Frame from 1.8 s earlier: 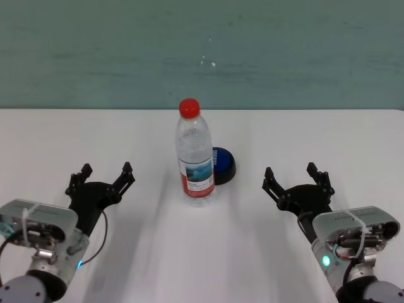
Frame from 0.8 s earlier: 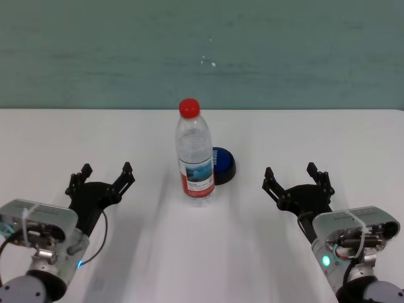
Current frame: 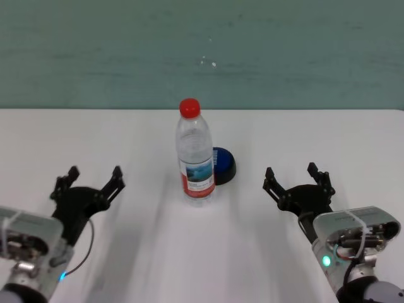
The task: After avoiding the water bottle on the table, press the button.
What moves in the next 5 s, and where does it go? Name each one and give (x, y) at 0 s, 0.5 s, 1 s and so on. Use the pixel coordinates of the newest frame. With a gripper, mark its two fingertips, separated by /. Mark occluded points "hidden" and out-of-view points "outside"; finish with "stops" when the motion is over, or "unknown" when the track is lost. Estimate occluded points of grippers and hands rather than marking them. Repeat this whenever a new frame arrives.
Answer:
left gripper: (75, 169)/(117, 169) (51, 187)/(99, 189) (89, 189)/(134, 200) (122, 187)/(164, 206) (132, 171)/(172, 191) (145, 160)/(184, 180) (146, 159)/(185, 179) (143, 160)/(183, 181) (141, 161)/(182, 182) (115, 157)/(156, 178) (83, 151)/(125, 173)

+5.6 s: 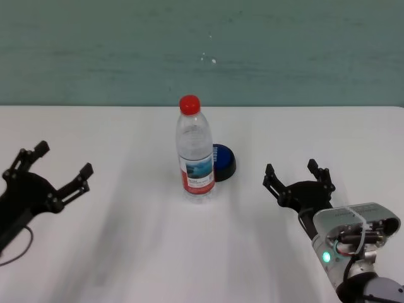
left gripper: (44, 145)/(88, 167) (51, 131)/(92, 152) (66, 115)/(103, 136) (92, 99)/(125, 120) (102, 102)/(133, 121) (117, 113)/(147, 131) (130, 113)/(158, 132) (141, 111)/(168, 130) (150, 112)/(177, 131) (147, 117)/(174, 137) (147, 122)/(174, 142)

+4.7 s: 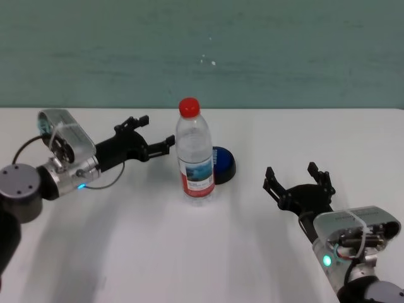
left gripper: (146, 119)/(172, 139) (148, 124)/(175, 143) (150, 117)/(176, 136) (159, 110)/(184, 130) (157, 109)/(183, 128) (122, 108)/(153, 127) (85, 115)/(120, 132) (67, 117)/(107, 133) (82, 119)/(125, 136) (109, 131)/(151, 149) (129, 144)/(170, 163)

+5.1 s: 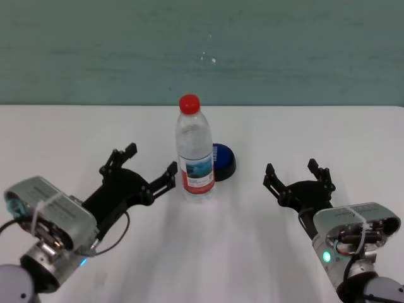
left gripper: (133, 147)/(174, 165) (145, 164)/(186, 182) (147, 175)/(187, 192) (144, 180)/(183, 195) (142, 183)/(181, 197) (142, 187)/(181, 200) stops

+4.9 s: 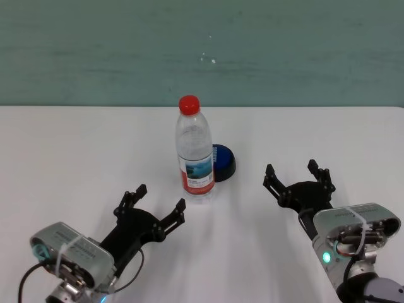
right gripper: (270, 167)/(312, 162) (269, 164)/(312, 158) (268, 148)/(312, 136) (253, 166)/(293, 146) (247, 183)/(284, 159) (246, 200)/(280, 173) (245, 210)/(277, 182) (244, 209)/(275, 181) (244, 206)/(275, 179) (243, 196)/(274, 169) (246, 172)/(276, 147)

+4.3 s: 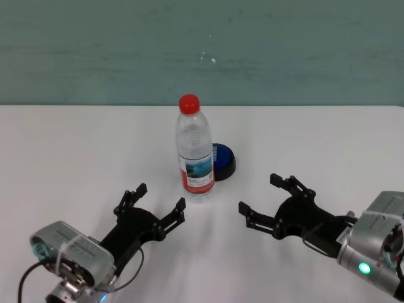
right gripper: (242, 206)/(274, 178) (245, 182)/(275, 156) (247, 158)/(277, 133) (246, 138)/(275, 115) (233, 132)/(260, 110) (219, 127)/(246, 105) (219, 126)/(245, 106) (219, 125)/(245, 106) (218, 126)/(244, 107) (218, 133)/(244, 114) (219, 141)/(244, 122)

